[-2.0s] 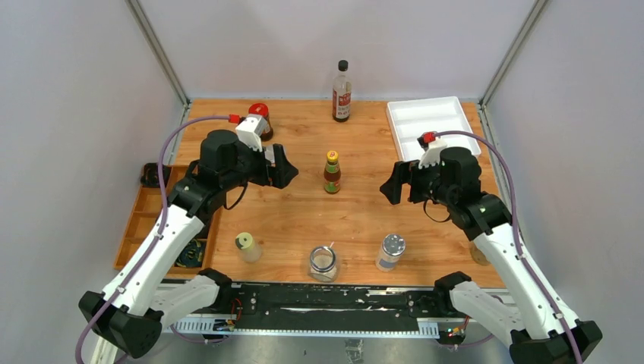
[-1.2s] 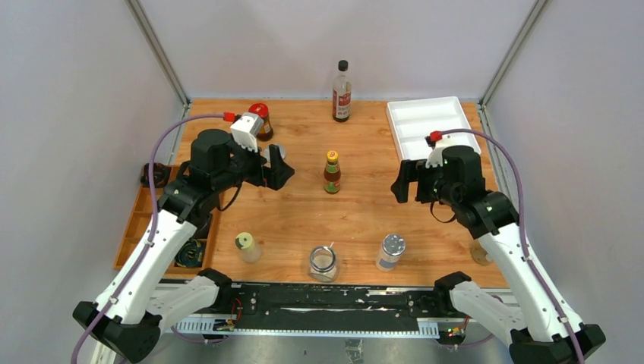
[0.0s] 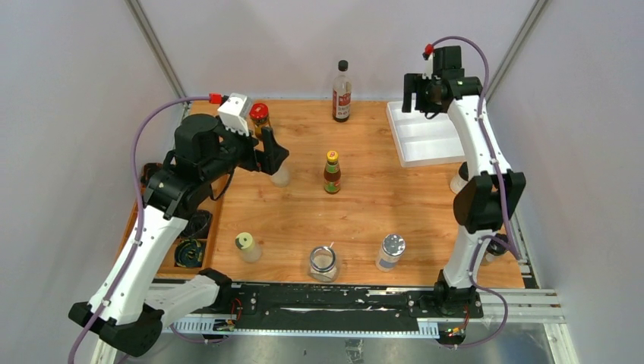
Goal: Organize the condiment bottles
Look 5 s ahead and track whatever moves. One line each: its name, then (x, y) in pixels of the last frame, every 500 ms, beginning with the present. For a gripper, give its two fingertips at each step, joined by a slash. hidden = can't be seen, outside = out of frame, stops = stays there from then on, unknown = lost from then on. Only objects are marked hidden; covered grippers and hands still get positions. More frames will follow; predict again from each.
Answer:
white divided tray: (432, 131) (432, 131) (432, 131) (432, 131) (432, 131) (433, 131) (443, 133) (447, 135) stops
robot's left gripper: (259, 142)/(288, 151) (260, 149)/(289, 159) (263, 152)/(291, 161) (264, 156)/(292, 165) (266, 159)/(293, 169) (273, 168)/(298, 178) (279, 169)/(304, 178) (282, 168)/(306, 176) (282, 168)/(306, 176) (281, 170)/(306, 178) (280, 174)/(304, 182)
robot's right gripper: (404, 109)/(429, 110) (409, 113)/(428, 115) (399, 120)/(416, 121) (381, 134)/(396, 132) (397, 119)/(412, 120) (439, 108)/(455, 112) (465, 128)/(479, 134) (461, 135)/(475, 141) (464, 111)/(481, 115) (474, 126)/(491, 131) (473, 140)/(487, 147)

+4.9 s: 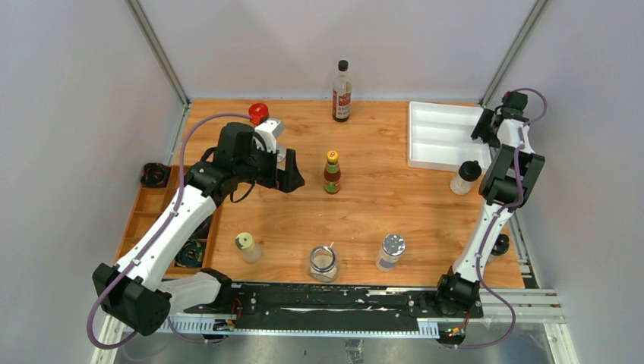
white divided tray: (449, 137) (445, 135) (420, 129) (417, 130) (413, 130) (412, 131) (411, 131) (406, 133) (398, 141) (390, 156) (377, 166)
yellow-capped sauce bottle: (332, 173) (332, 173) (332, 173) (332, 173) (332, 173) (332, 172) (330, 170) (326, 168) (319, 162) (309, 163) (303, 164)
robot's left gripper: (280, 174)/(304, 181) (283, 171)/(308, 178) (286, 168)/(310, 174) (294, 161)/(317, 166) (319, 168)/(342, 178) (322, 156)/(340, 162) (329, 154)/(341, 159) (325, 153)/(337, 158) (317, 144)/(329, 149) (305, 142)/(318, 148) (297, 145)/(311, 151)
robot's right gripper: (474, 138)/(489, 145) (478, 141)/(480, 142) (456, 137)/(456, 137) (452, 139)/(452, 139) (447, 139)/(448, 139) (446, 139)/(446, 139) (446, 139)/(446, 139) (440, 139)/(440, 139) (433, 145)/(434, 145) (430, 154)/(431, 154) (410, 168)/(411, 168)

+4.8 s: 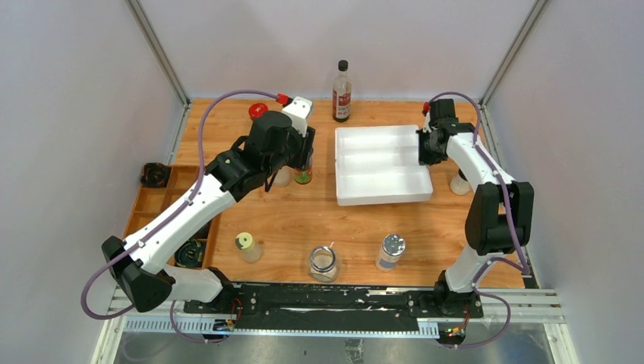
white divided tray: (382, 165) (367, 168) (352, 171) (346, 172) (345, 172) (342, 173) stops
yellow-capped sauce bottle: (304, 164) (300, 165) (296, 166) (294, 167) (294, 168) (295, 170) (295, 170) (295, 171) (296, 171) (321, 154) (346, 137)
robot's left gripper: (299, 143)/(312, 149) (293, 145)/(307, 151) (291, 146)/(305, 152) (289, 147)/(303, 152) (289, 147)/(303, 153) (289, 149)/(303, 155) (289, 149)/(303, 155) (289, 151)/(303, 157) (290, 150)/(304, 155) (327, 115)/(340, 121) (344, 117)/(356, 123)
robot's right gripper: (421, 163)/(421, 163) (393, 169)/(394, 169) (387, 173)/(387, 173) (385, 174)/(385, 174) (383, 173)/(384, 173) (379, 174)/(379, 174) (379, 174)/(379, 174) (378, 176)/(380, 176) (376, 177)/(394, 177) (390, 144)/(414, 143) (396, 148)/(420, 147)

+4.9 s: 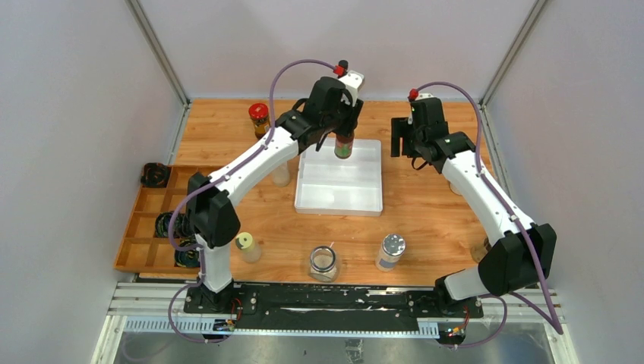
yellow-capped sauce bottle: (344, 138) (356, 132) (362, 134) (365, 138) stops
robot's left gripper: (344, 117)/(356, 123) (356, 111)/(367, 116) (362, 113)/(373, 118) (365, 121)/(376, 125) (367, 123)/(377, 128) (369, 120)/(385, 127) (364, 103)/(388, 115) (304, 85)/(337, 98) (278, 122)/(311, 133) (302, 90)/(333, 100) (333, 76)/(359, 86)
robot's right gripper: (395, 148)/(420, 147) (402, 148)/(426, 147) (400, 149)/(424, 148) (397, 154)/(421, 153) (396, 157)/(419, 156) (393, 160)/(415, 159) (391, 160)/(414, 160) (394, 159)/(418, 159) (402, 148)/(428, 148) (410, 145)/(438, 142) (406, 162)/(433, 155)

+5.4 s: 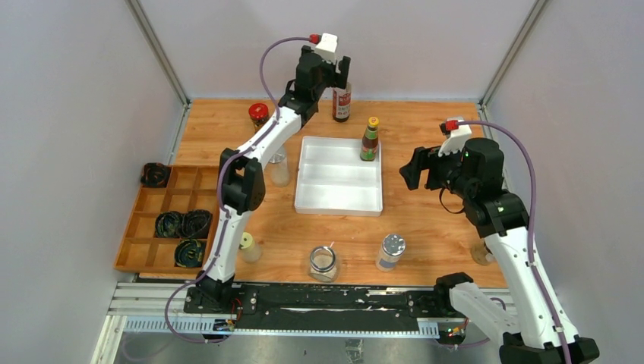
robot's left gripper: (318, 61)/(345, 68) (321, 66)/(344, 71) (329, 66)/(350, 72) (335, 66)/(352, 71) (340, 69)/(353, 73) (339, 75)/(350, 79) (337, 78)/(348, 82) (336, 81)/(345, 84) (336, 80)/(346, 83) (331, 75)/(350, 82) (331, 56)/(354, 64)
robot's right gripper: (400, 169)/(427, 163) (398, 170)/(424, 164) (395, 172)/(420, 167) (392, 176)/(416, 170) (391, 178)/(415, 173) (390, 179)/(412, 174) (388, 180)/(409, 175) (388, 181)/(408, 176) (386, 184)/(406, 179) (383, 187)/(403, 183) (380, 190)/(399, 186)

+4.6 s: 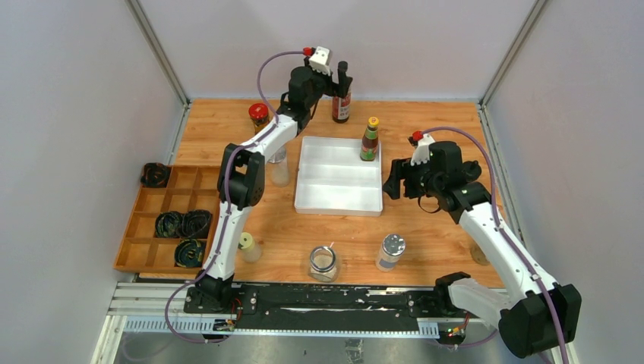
robot's left gripper: (330, 70)/(352, 78) (333, 63)/(354, 70) (335, 68)/(350, 73) (337, 68)/(349, 72) (337, 74)/(347, 78) (338, 74)/(347, 77) (336, 75)/(345, 79) (335, 77)/(344, 80) (334, 81)/(342, 84) stops
robot's right gripper: (383, 187)/(403, 183) (380, 190)/(399, 186) (379, 192)/(398, 188) (378, 194)/(397, 190) (376, 196)/(395, 192) (375, 197)/(394, 193) (373, 199)/(391, 194) (371, 200)/(390, 195) stops

